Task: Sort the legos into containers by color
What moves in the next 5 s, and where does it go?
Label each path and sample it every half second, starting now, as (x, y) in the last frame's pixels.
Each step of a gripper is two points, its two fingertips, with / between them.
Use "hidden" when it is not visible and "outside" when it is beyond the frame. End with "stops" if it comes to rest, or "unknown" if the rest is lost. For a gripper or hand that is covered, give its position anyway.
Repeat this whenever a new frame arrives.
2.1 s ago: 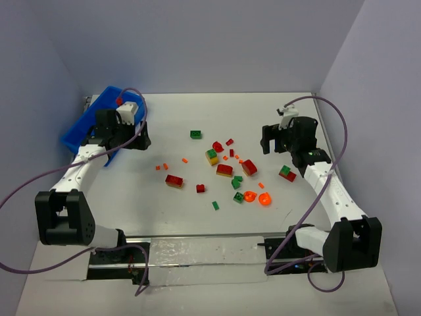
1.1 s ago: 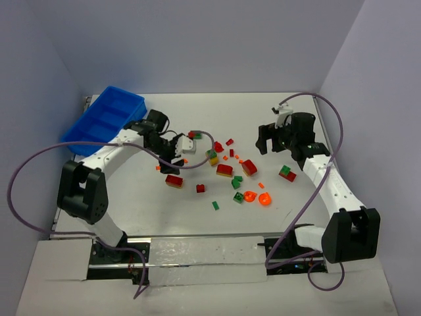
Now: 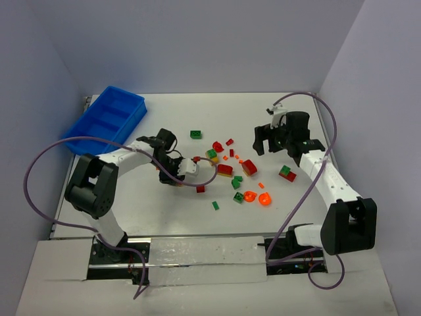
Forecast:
red curved lego brick: (174, 180) (184, 169) (191, 161) (192, 162) (193, 162) (194, 163) (194, 163) (181, 153) (149, 122) (120, 97) (123, 98)
yellow striped flat lego brick: (174, 184) (186, 173) (195, 166) (196, 167) (197, 167) (198, 167) (198, 167) (198, 170) (203, 170) (207, 163) (207, 161)
robot's left gripper: (177, 178)/(176, 185) (188, 160)/(189, 167) (195, 163)/(195, 168) (197, 162)/(197, 167) (198, 162)/(198, 168) (198, 163)/(197, 169) (196, 162)/(196, 169) (191, 158)/(191, 164) (146, 109)/(151, 111) (117, 95)/(123, 94) (120, 96)/(126, 95)
robot's right gripper: (253, 146)/(272, 139) (234, 145)/(248, 134) (206, 161)/(211, 145) (201, 170)/(203, 156) (198, 169)/(199, 159) (199, 168)/(199, 162) (198, 169)/(199, 162) (198, 169)/(198, 162) (204, 171)/(206, 164) (208, 164)/(211, 158) (209, 162)/(212, 156)

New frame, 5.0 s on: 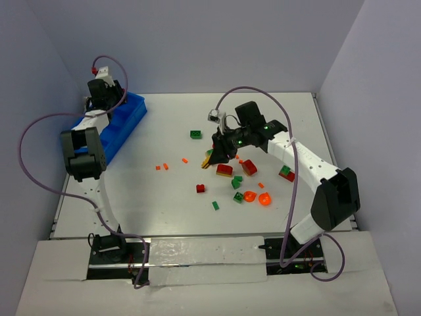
red curved lego brick: (123, 98) (128, 109) (128, 109) (128, 109) hidden (128, 109) hidden hidden (128, 109) stops
yellow striped flat lego brick: (207, 161) (206, 157) (198, 150) (188, 144) (187, 145) (186, 146) (171, 137) (129, 117) (111, 104) (110, 111) (109, 120)
robot's left gripper: (120, 96)/(126, 95) (117, 97)/(132, 93) (149, 106)/(155, 109) (176, 142)/(180, 151) (180, 141)/(184, 152) (187, 141)/(191, 150) (185, 142)/(187, 147) (124, 111)/(128, 112) (109, 102)/(113, 101) (105, 109)/(114, 104) (115, 98)/(128, 96)
robot's right gripper: (209, 162)/(212, 156) (207, 157)/(210, 152) (198, 146)/(201, 142) (190, 141)/(193, 140) (188, 142)/(191, 143) (186, 143)/(190, 145) (185, 139)/(192, 143) (213, 123)/(223, 128) (215, 124)/(227, 126) stops

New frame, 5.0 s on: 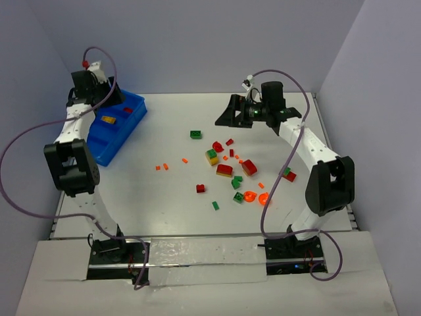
small red square lego brick: (201, 188) (201, 188) hidden hidden (187, 167) (148, 126) (127, 106) (125, 101) (123, 99) hidden (109, 103)
robot's left gripper: (113, 100)/(125, 97) (189, 165)/(195, 178) (200, 183)/(203, 197) (202, 184)/(203, 191) (197, 180)/(198, 184) (140, 111)/(144, 112) (121, 104)/(126, 103) (122, 96)/(126, 96) (120, 97)/(124, 96) (115, 98)/(129, 96) (184, 110)/(190, 122)
robot's right gripper: (216, 123)/(229, 124) (246, 123)/(261, 126) (256, 125)/(271, 129) (256, 125)/(270, 129) (255, 125)/(270, 129) (257, 126)/(273, 128) (264, 136)/(283, 131) (261, 131)/(279, 123) (256, 127)/(273, 120) (252, 128)/(269, 120) (251, 133)/(268, 125)

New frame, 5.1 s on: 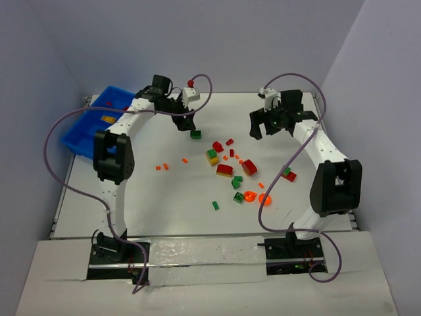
dark green rectangular lego brick: (195, 134) (195, 134) (195, 134) (195, 134) (196, 135) (195, 135) (170, 112) (107, 104) (103, 123) (105, 129) (109, 134)
robot's left gripper: (190, 116)/(195, 128) (195, 122)/(199, 134) (203, 129)/(205, 141) (194, 130)/(196, 141) (194, 131)/(196, 142) (199, 136)/(199, 141) (170, 111)/(173, 115) (103, 106)/(110, 106) (102, 125)/(108, 124) (98, 130)/(110, 127) (100, 117)/(114, 115)
robot's right gripper: (251, 134)/(267, 126) (252, 131)/(269, 122) (254, 128)/(272, 119) (254, 127)/(271, 118) (253, 126)/(270, 118) (253, 126)/(270, 118) (245, 129)/(261, 120) (235, 131)/(250, 122) (236, 129)/(252, 119) (235, 132)/(250, 122) (218, 151)/(228, 138)

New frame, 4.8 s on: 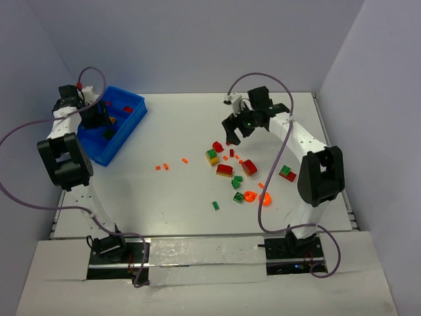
yellow oval lego brick: (212, 159) (212, 158) (213, 158) (210, 157) (200, 141) (187, 116) (180, 113) stops
green square lego brick: (212, 153) (212, 153) (213, 153) (211, 152) (202, 136) (192, 112) (188, 109) stops
robot's left gripper: (99, 127)/(112, 124) (106, 113)/(120, 113) (106, 118)/(120, 118) (105, 118)/(119, 117) (127, 118)/(137, 119) (158, 117)/(161, 119) (173, 109)/(173, 113) (174, 109)/(173, 113) (172, 111)/(172, 116) (177, 109)/(177, 113) (177, 110)/(176, 112)
robot's right gripper: (227, 141)/(239, 128) (210, 155)/(219, 145) (208, 158)/(217, 151) (210, 156)/(216, 152) (201, 139)/(206, 136) (186, 115)/(188, 112) (184, 112)/(185, 109) (185, 111)/(185, 109) (186, 109)/(187, 107) (183, 114)/(184, 111) (183, 113)/(185, 110)

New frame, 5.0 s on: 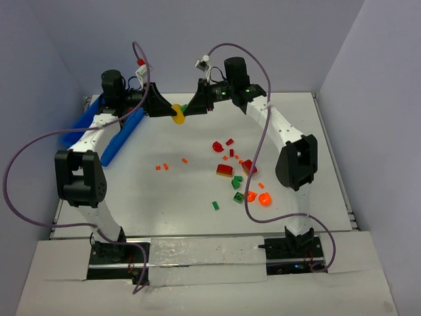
yellow oval lego brick: (178, 114) (133, 98) (112, 99) (118, 114) (124, 121) stops
green square lego brick: (185, 109) (200, 103) (203, 106) (204, 107) (198, 112) (189, 112) (183, 114) (181, 116) (135, 117) (97, 119) (92, 122)
robot's left gripper: (177, 110)/(176, 112) (130, 96)/(133, 97) (106, 98)/(112, 97) (113, 114)/(119, 113) (117, 107)/(129, 105) (171, 104)/(176, 104) (180, 111)/(185, 111) (183, 114)/(186, 114) (158, 113)/(159, 112) (95, 117)/(99, 115) (91, 121)/(95, 120)
robot's right gripper: (184, 113)/(185, 110) (198, 106)/(200, 104) (201, 110)/(204, 107) (202, 111)/(205, 108) (196, 116)/(199, 112) (186, 120)/(189, 114) (181, 120)/(184, 112) (179, 121)/(182, 113) (182, 125)/(192, 106) (206, 122)/(219, 107) (210, 125)/(224, 110)

